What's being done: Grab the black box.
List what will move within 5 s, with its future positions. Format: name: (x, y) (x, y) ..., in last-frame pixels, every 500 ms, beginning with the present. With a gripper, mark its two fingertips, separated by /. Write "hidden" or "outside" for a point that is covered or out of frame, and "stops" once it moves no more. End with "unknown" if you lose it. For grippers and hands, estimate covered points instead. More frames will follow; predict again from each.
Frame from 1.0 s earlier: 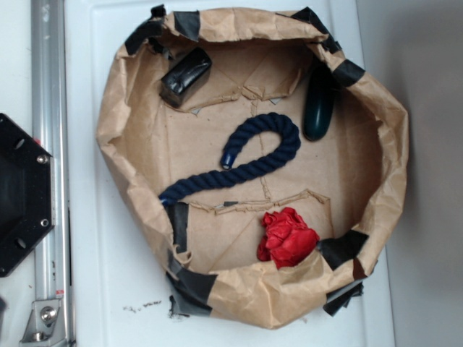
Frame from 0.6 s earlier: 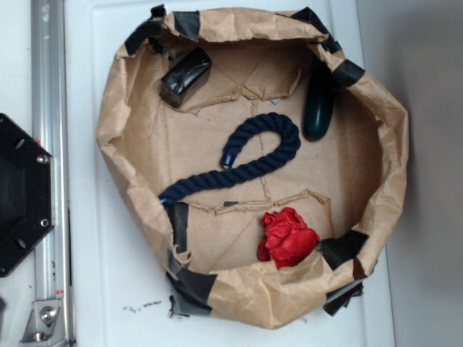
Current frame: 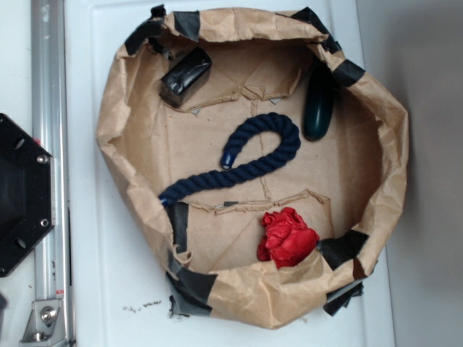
brown paper bag with black tape: (252, 166) (252, 166) (252, 166) (252, 166) (254, 167) (259, 168) (264, 169) (266, 170) (261, 168) (254, 167) (254, 167)
black robot gripper: outside outside (203, 125)/(222, 112) (224, 151)/(241, 137) (238, 166)/(257, 154) (225, 155)/(244, 144) (213, 138)/(232, 129) (213, 154)/(233, 144) (210, 172)/(229, 164) (206, 175)/(227, 170) (211, 164)/(229, 154)

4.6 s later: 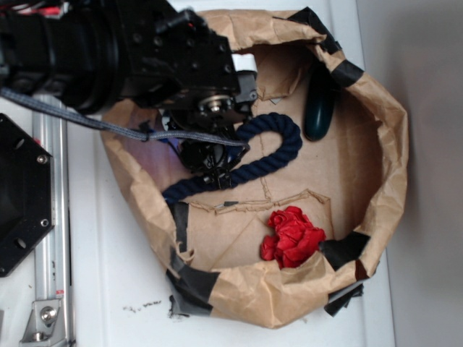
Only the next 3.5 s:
black robot gripper: (205, 176)/(226, 171) (212, 161)/(230, 150) (221, 150)/(236, 133) (234, 142)/(248, 123) (240, 136)/(253, 117) (233, 151)/(247, 134) (225, 166)/(241, 151) (217, 181)/(236, 167)

